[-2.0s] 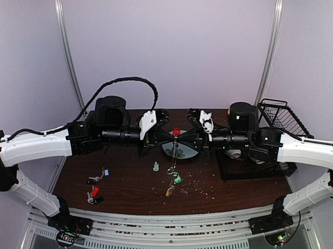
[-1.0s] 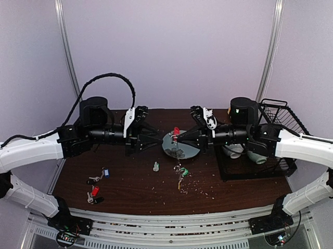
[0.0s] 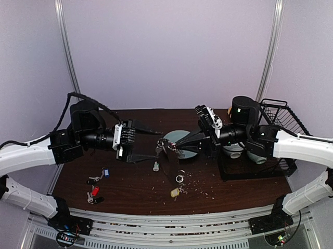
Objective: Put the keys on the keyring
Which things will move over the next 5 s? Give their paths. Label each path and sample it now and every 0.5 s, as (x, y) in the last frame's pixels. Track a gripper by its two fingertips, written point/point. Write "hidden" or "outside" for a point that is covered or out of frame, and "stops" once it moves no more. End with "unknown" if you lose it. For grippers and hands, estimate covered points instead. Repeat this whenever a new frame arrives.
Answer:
large flat metal keyring: (170, 165) (173, 169) (176, 174) (184, 161) (186, 155) (183, 158) (178, 158) (174, 158) (176, 158) (178, 159) (176, 160)
key with red tag: (162, 147) (164, 153) (161, 164) (165, 156) (165, 153) (163, 155) (167, 148) (170, 143) (177, 146) (180, 149) (179, 150)
key with green tag: (181, 174) (185, 177) (189, 179) (199, 162) (201, 157) (197, 163) (187, 169) (182, 175) (183, 173) (187, 173) (184, 175)
key with yellow tag: (175, 193) (183, 196) (192, 198) (205, 177) (207, 169) (202, 174) (187, 181) (176, 191) (179, 187) (184, 189) (179, 191)
robot's left gripper: (161, 133)/(159, 156) (174, 144)/(169, 164) (173, 156)/(170, 164) (171, 153)/(171, 153) (171, 144)/(171, 145) (169, 141)/(170, 155) (164, 132)/(166, 142) (176, 129)/(177, 135) (174, 135)/(175, 140) (176, 138)/(176, 139) (175, 141)/(175, 141)
robot's right gripper: (176, 146)/(176, 146) (177, 155)/(177, 155) (178, 155)/(178, 155) (178, 145)/(178, 145) (177, 136)/(177, 136) (176, 140)/(176, 140) (178, 136)/(178, 136) (178, 137)/(178, 137) (178, 138)/(178, 138) (178, 138)/(178, 138) (177, 141)/(177, 141)

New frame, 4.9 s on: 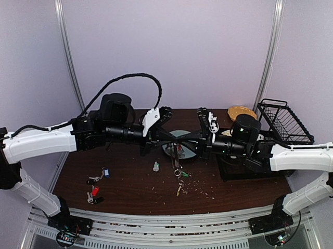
large flat metal keyring: (176, 159) (174, 170) (171, 176) (172, 177) (172, 177) (172, 177) (172, 177) (172, 177) (171, 174) (170, 171) (169, 170)
key with red tag: (180, 149) (175, 157) (173, 162) (173, 163) (173, 162) (172, 162) (172, 162) (171, 161) (170, 160) (170, 158) (172, 158)
key with green tag: (184, 174) (180, 183) (177, 187) (178, 185) (179, 182) (179, 182) (179, 182) (179, 183) (178, 183) (175, 180) (177, 181)
key with yellow tag: (179, 190) (179, 194) (176, 197) (179, 196) (182, 193) (182, 193) (182, 193) (182, 193) (180, 193) (172, 189) (173, 190)
robot's left gripper: (175, 140)/(175, 140) (173, 159)/(173, 159) (171, 159)/(171, 159) (170, 158)/(170, 158) (170, 158)/(170, 158) (169, 158)/(169, 158) (169, 158)/(169, 158) (169, 158)/(169, 158) (163, 156)/(164, 163) (167, 154)/(167, 159) (171, 152)/(171, 154)
robot's right gripper: (177, 140)/(177, 140) (173, 158)/(174, 155) (179, 159)/(180, 155) (176, 160)/(176, 158) (173, 161)/(173, 159) (173, 158)/(173, 155) (172, 159)/(172, 157) (172, 158)/(172, 158) (173, 159)/(173, 159) (173, 156)/(173, 156) (173, 154)/(173, 154)

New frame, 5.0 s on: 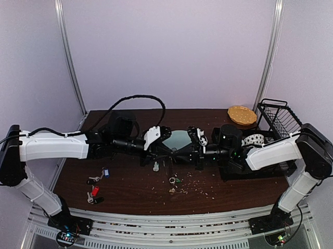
large flat metal keyring: (169, 170) (172, 172) (171, 172) (170, 169) (170, 170) (171, 169) (171, 167) (172, 165) (175, 166) (173, 167) (167, 158)
key with red tag: (172, 158) (173, 160) (172, 159) (171, 156) (171, 157) (171, 156) (170, 153) (171, 152) (174, 154) (175, 154) (171, 146)
key with green tag: (177, 181) (179, 181) (179, 180) (176, 178) (176, 179) (177, 181) (177, 179) (180, 177) (183, 177) (180, 179) (174, 170)
key with yellow tag: (173, 190) (175, 194) (173, 193) (169, 190) (170, 190) (169, 190) (171, 190) (175, 190) (180, 192) (176, 194) (171, 181)
robot's left gripper: (171, 152)/(171, 154) (169, 154)/(170, 157) (168, 156)/(168, 156) (168, 153)/(168, 153) (167, 153)/(167, 153) (165, 149)/(166, 155) (163, 153)/(164, 158) (169, 142)/(170, 146) (172, 146)/(173, 149) (171, 148)/(171, 148) (166, 142)/(166, 142)
robot's right gripper: (173, 154)/(173, 154) (174, 156)/(174, 156) (173, 158)/(174, 153) (173, 153)/(173, 150) (169, 153)/(169, 151) (170, 154)/(170, 154) (173, 149)/(173, 149) (175, 147)/(175, 147) (175, 147)/(175, 147) (175, 148)/(175, 147) (180, 145)/(181, 142)

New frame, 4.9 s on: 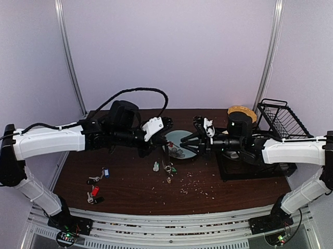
large flat metal keyring: (166, 158) (175, 161) (173, 162) (172, 162) (170, 163) (171, 163) (174, 162) (176, 160) (182, 157) (184, 154) (176, 159)
key with red tag: (171, 146) (174, 145) (169, 148) (170, 147) (168, 149) (170, 147) (167, 147) (168, 148) (175, 147) (166, 150) (164, 149)
key with green tag: (173, 170) (183, 172) (180, 170) (178, 172) (176, 175) (178, 175) (183, 171) (188, 167) (194, 164) (196, 161) (187, 164)
key with yellow tag: (169, 180) (183, 188) (181, 185) (175, 184) (171, 189) (172, 191) (181, 187) (189, 185) (196, 182) (204, 178) (196, 183)
robot's left gripper: (166, 143)/(166, 143) (169, 143)/(169, 143) (168, 145)/(168, 145) (168, 146)/(168, 146) (168, 147)/(168, 147) (167, 149)/(168, 153) (162, 151)/(162, 158) (171, 135)/(172, 141) (175, 134)/(176, 139) (174, 136)/(174, 136) (170, 141)/(170, 141)
robot's right gripper: (181, 145)/(181, 141) (173, 147)/(174, 145) (171, 149)/(171, 146) (172, 147)/(173, 145) (170, 147)/(170, 147) (173, 146)/(173, 146) (177, 143)/(177, 143) (174, 141)/(174, 141) (179, 134)/(179, 134) (179, 137)/(179, 137) (178, 139)/(179, 134)

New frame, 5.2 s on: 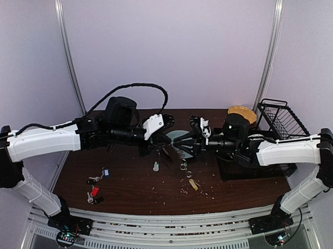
large flat metal keyring: (173, 160) (171, 161) (170, 162) (172, 164) (176, 163) (178, 161) (183, 169) (181, 189) stops
key with red tag: (163, 148) (162, 150) (162, 150) (163, 150) (167, 148) (175, 148) (187, 157) (186, 174) (181, 176) stops
key with green tag: (184, 164) (182, 167) (181, 168) (183, 168) (187, 168) (190, 169) (186, 181) (179, 195) (173, 193) stops
key with yellow tag: (194, 184) (187, 184) (183, 184) (186, 187) (191, 184) (191, 179) (180, 189) (175, 215) (164, 208) (161, 203) (161, 203)
robot's left gripper: (169, 141)/(169, 141) (169, 144)/(169, 144) (169, 145)/(169, 145) (169, 144)/(169, 145) (166, 145)/(167, 151) (163, 141)/(165, 151) (150, 129)/(155, 139) (142, 124)/(149, 133) (143, 126)/(149, 136) (142, 126)/(149, 135) (96, 121)/(109, 123)
robot's right gripper: (174, 144)/(175, 140) (172, 143)/(173, 140) (172, 145)/(172, 142) (172, 146)/(172, 145) (176, 144)/(176, 144) (181, 140)/(181, 140) (186, 149)/(186, 149) (185, 172)/(185, 172) (174, 169)/(174, 168) (175, 142)/(182, 137) (220, 125)/(237, 124)

